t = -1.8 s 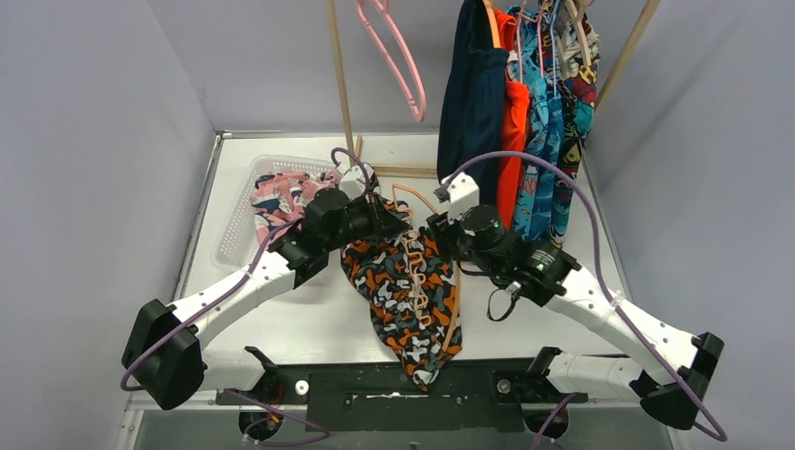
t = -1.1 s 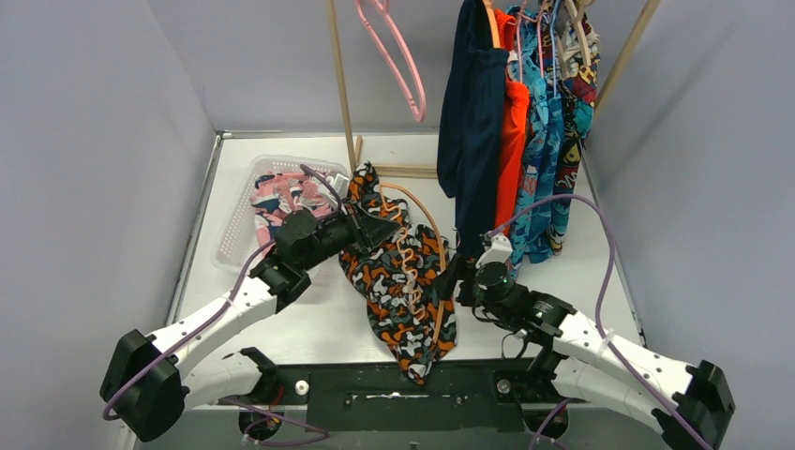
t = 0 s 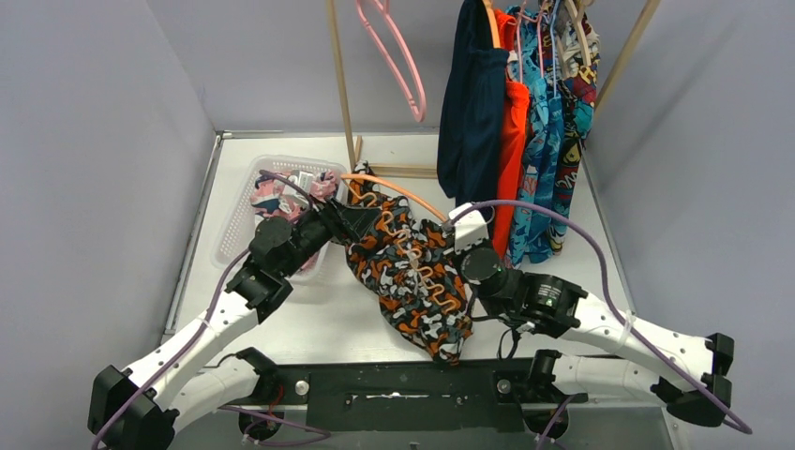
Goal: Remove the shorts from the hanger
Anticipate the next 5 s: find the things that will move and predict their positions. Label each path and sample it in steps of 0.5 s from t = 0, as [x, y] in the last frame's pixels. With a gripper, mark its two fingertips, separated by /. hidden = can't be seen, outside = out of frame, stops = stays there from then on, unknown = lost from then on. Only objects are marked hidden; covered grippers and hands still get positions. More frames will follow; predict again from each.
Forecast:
orange camouflage shorts: [409, 273] [415, 266] [415, 259] [417, 260] [411, 259] [409, 265] [409, 267] [409, 269] [410, 271] [408, 277] [406, 284]
orange plastic hanger: [416, 241] [419, 216] [422, 199] [433, 192] [429, 196] [419, 213] [416, 223] [414, 230] [410, 238] [404, 251] [395, 266]
robot's left gripper: [364, 208]/[379, 210] [358, 247]/[378, 248] [391, 254]/[407, 261] [403, 253]/[403, 253] [382, 249]/[382, 249] [382, 237]/[396, 245] [401, 240]/[401, 240] [371, 232]/[371, 232] [377, 244]/[389, 246] [370, 253]/[380, 254] [373, 279]/[382, 285]
robot's right gripper: [459, 242]/[460, 241] [472, 223]/[474, 222] [466, 213]/[468, 213] [476, 211]/[477, 210] [464, 217]/[466, 217] [457, 230]/[458, 230] [457, 235]/[459, 234] [464, 238]/[465, 238] [452, 243]/[453, 242] [424, 270]/[425, 269] [419, 286]/[420, 285]

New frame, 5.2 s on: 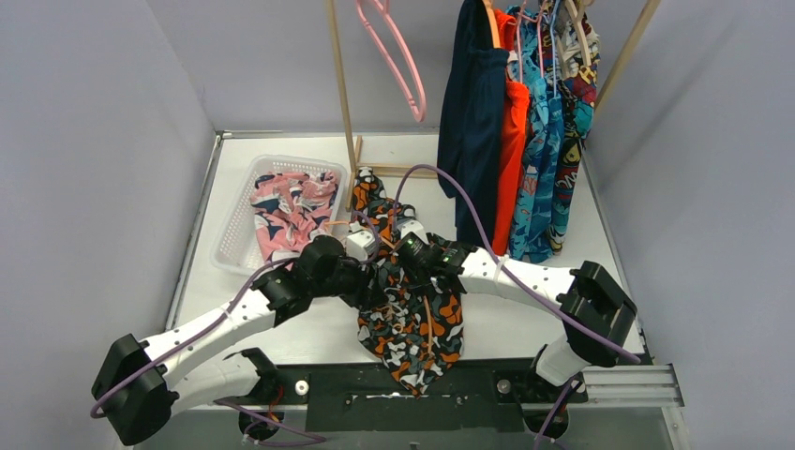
orange plastic hanger: [391, 273] [391, 270] [389, 269] [389, 267] [389, 267] [388, 269] [396, 258] [396, 244] [392, 241] [387, 236] [356, 227]
robot's left gripper: [377, 288]/[385, 296] [377, 301]/[386, 298] [378, 291]/[385, 286] [377, 290]/[382, 285] [384, 286]/[384, 286] [387, 272]/[389, 270] [375, 253]/[390, 249] [364, 247]/[383, 242] [377, 241]/[377, 241] [374, 236]/[374, 236] [342, 218]/[342, 218]
robot's right gripper: [419, 286]/[420, 285] [419, 284]/[420, 283] [418, 282]/[420, 282] [417, 283]/[418, 283] [418, 282]/[419, 282] [413, 288]/[414, 287] [427, 265]/[428, 265] [434, 250]/[435, 249] [431, 248]/[432, 248] [420, 248]/[423, 246] [411, 254]/[440, 238]

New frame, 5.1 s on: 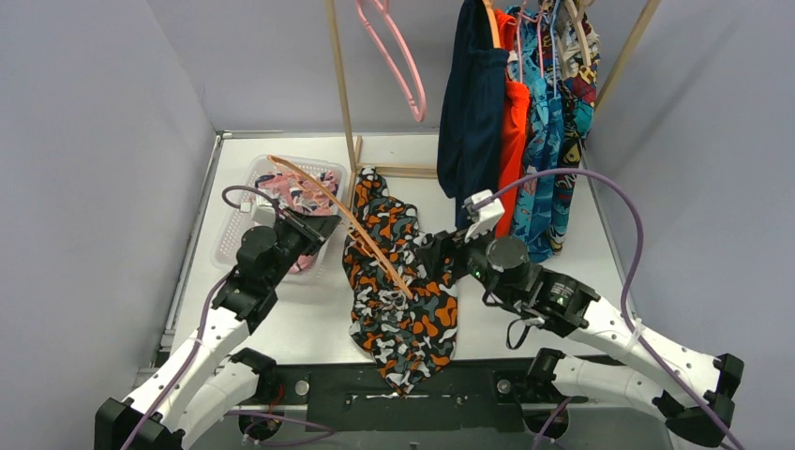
orange plastic hanger: [345, 224] [349, 204] [353, 177] [356, 173] [360, 193] [374, 210] [420, 199] [450, 171] [449, 103] [442, 48] [442, 42]
robot's left gripper: [337, 216]/[337, 216] [342, 202]/[342, 202] [345, 178]/[345, 178] [336, 177]/[336, 177] [337, 199]/[337, 199] [343, 220]/[344, 218] [351, 241]/[359, 233] [346, 238]/[363, 231] [344, 252]/[366, 249] [352, 263]/[375, 262] [356, 267]/[379, 267]
robot's right gripper: [420, 247]/[448, 235] [402, 266]/[420, 265] [393, 254]/[400, 257] [404, 252]/[405, 252] [405, 253]/[406, 253] [412, 252]/[413, 252] [447, 240]/[449, 240] [467, 202]/[470, 202] [462, 135]/[465, 134] [461, 87]/[465, 86] [457, 72]/[460, 71]

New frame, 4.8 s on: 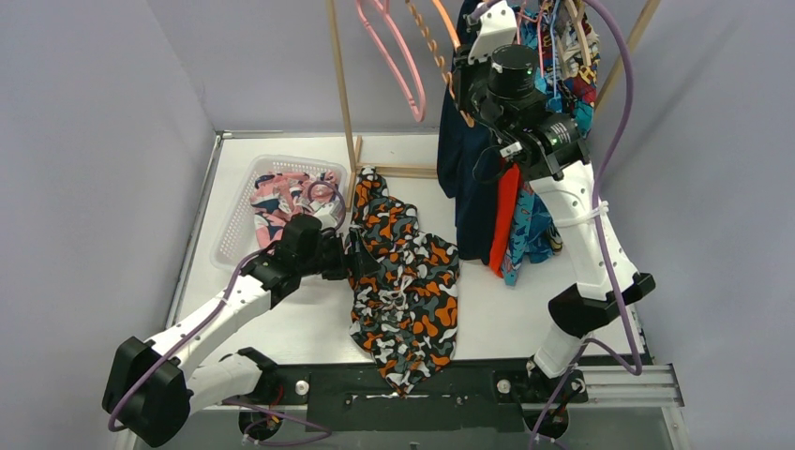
orange camouflage shorts: [400, 287] [400, 287] [400, 287] [400, 286] [397, 282] [387, 264] [372, 238] [307, 210] [242, 183] [266, 205] [294, 229]
white plastic basket: [281, 218] [281, 218] [281, 218] [281, 218] [281, 218] [281, 218] [281, 218] [281, 218] [281, 218] [288, 224] [297, 231]
pink patterned shorts: [293, 218] [293, 218] [293, 218] [293, 218] [293, 218] [293, 218] [293, 218] [293, 218] [293, 218] [301, 222] [309, 226]
robot's left gripper: [356, 267]/[378, 266] [357, 269]/[380, 268] [357, 273]/[382, 274] [375, 292]/[403, 299] [384, 306]/[389, 308] [375, 256]/[375, 257] [316, 210]/[316, 210] [241, 150]/[242, 150] [196, 148]/[196, 148] [244, 162]/[244, 162] [280, 233]/[281, 233]
robot's right gripper: [457, 74]/[461, 73] [460, 76]/[464, 76] [447, 107]/[475, 101] [465, 172]/[496, 169] [476, 234]/[502, 243] [485, 230]/[510, 242] stops

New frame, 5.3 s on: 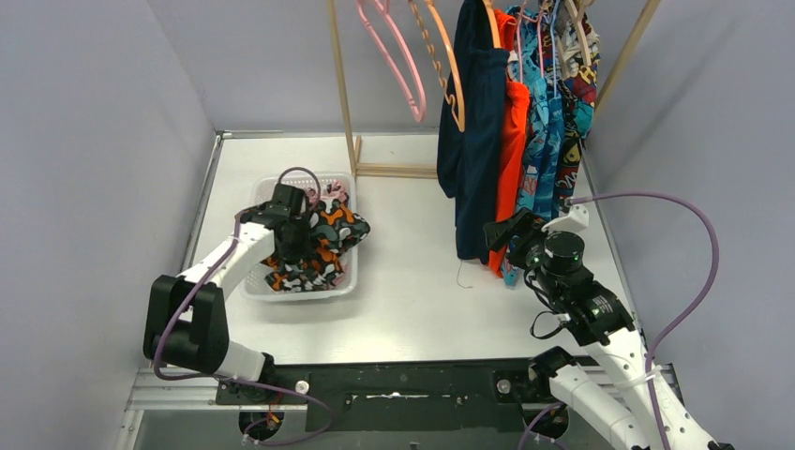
orange camouflage shorts: [313, 245] [319, 250] [316, 256] [306, 273] [306, 277] stops
white plastic basket: [302, 236] [316, 249] [315, 251] [310, 258] [308, 262] stops
pink patterned shorts: [314, 229] [324, 237] [324, 239] [319, 246] stops
robot's left gripper: [307, 256]/[307, 256] [284, 217]/[306, 214] [331, 262]/[333, 262] [313, 262]/[325, 260] [272, 246]/[291, 238] [285, 266]/[301, 259] [270, 237]/[295, 229] stops
robot's right gripper: [488, 225]/[513, 237] [492, 227]/[517, 239] [492, 228]/[517, 241] [498, 209]/[528, 217] [497, 166]/[532, 170] [483, 145]/[520, 148] [483, 107]/[515, 110] [481, 95]/[504, 97] [489, 90]/[492, 90] [490, 87]/[493, 87] [489, 83]/[492, 83]

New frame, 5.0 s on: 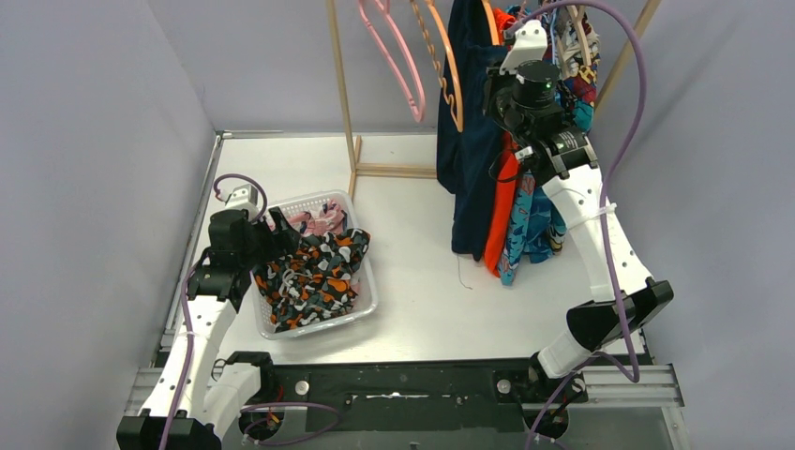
orange camouflage shorts: [311, 278] [311, 278] [311, 278] [307, 279] [278, 276] [253, 272] stops
white plastic basket: [313, 265] [313, 265] [313, 265] [312, 265] [285, 264] [258, 262] stops
pink patterned shorts: [320, 251] [320, 251] [320, 251] [318, 251] [292, 252] [268, 254] stops
navy shorts: [471, 127] [471, 130] [472, 145] [473, 176] [470, 205] [466, 223] [465, 231] [455, 234] [434, 246] [409, 275] [402, 275]
orange plastic hanger: [488, 24] [491, 31] [490, 56] [489, 104] [484, 148] [475, 173] [470, 183] [454, 199] [425, 225] [400, 246] [393, 247]
robot's left gripper: [272, 240]/[297, 234] [272, 240]/[297, 234] [285, 235]/[308, 231] [371, 249]/[391, 255] [356, 263]/[378, 263] [335, 247]/[356, 245] [302, 275]/[319, 268] [299, 257]/[319, 248] [324, 232]/[343, 228] [360, 231]/[376, 239] [359, 217]/[379, 228]
robot's right gripper: [489, 84]/[492, 84] [491, 81]/[495, 81] [498, 107]/[501, 107] [498, 162]/[501, 162] [493, 205]/[496, 205] [485, 232]/[487, 232] [485, 236]/[487, 236] [478, 245]/[480, 244] [461, 275]/[462, 274] [443, 284]/[444, 282] [435, 284]/[436, 282]

